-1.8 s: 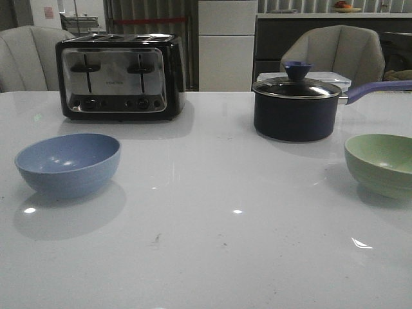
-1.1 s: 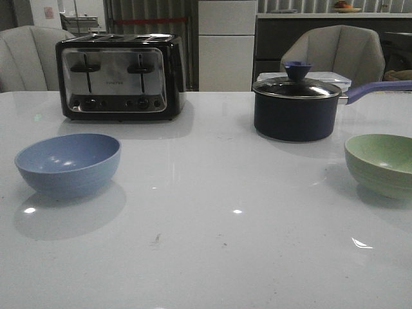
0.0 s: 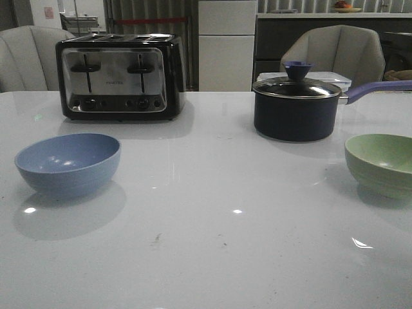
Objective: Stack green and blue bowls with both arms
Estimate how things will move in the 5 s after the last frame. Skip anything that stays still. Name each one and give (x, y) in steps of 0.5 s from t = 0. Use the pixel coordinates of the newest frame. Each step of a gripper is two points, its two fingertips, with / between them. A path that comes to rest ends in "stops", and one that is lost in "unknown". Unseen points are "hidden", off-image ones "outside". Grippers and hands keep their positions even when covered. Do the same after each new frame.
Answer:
green bowl: (395, 166) (395, 166) (395, 166) (395, 166) (395, 166) (394, 165) (351, 145) (266, 162) (204, 199) stops
robot's right gripper: outside outside outside outside outside outside outside (263, 167)/(275, 165) (231, 197)/(249, 194) (223, 133)/(250, 128) (308, 95)/(337, 86)

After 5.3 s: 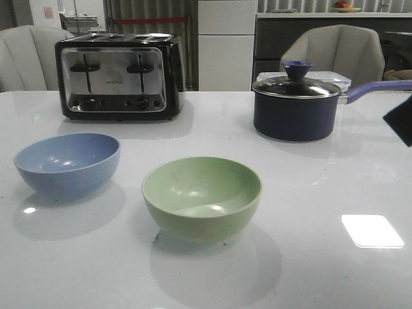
blue bowl: (68, 165) (68, 165) (68, 165) (68, 165) (87, 119) (132, 87) (200, 111) (203, 178) stops
robot's left gripper: outside outside outside/(16, 144) (29, 177)/(48, 176) (33, 134)/(42, 133) (108, 89)/(117, 89) (159, 117)/(168, 117) (166, 170)/(182, 172) (153, 110)/(181, 113) (47, 9)/(79, 11) outside
robot's right gripper: (388, 135)/outside (395, 135)/outside (395, 135)/outside (395, 135)/outside (395, 135)/outside (396, 135)/outside (396, 135)/outside (396, 135)/outside (396, 135)/outside (396, 135)/outside (403, 137)/outside

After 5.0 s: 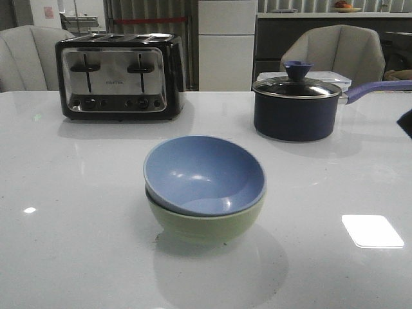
robot's right gripper: (406, 136)/outside outside outside outside outside outside outside outside outside outside outside

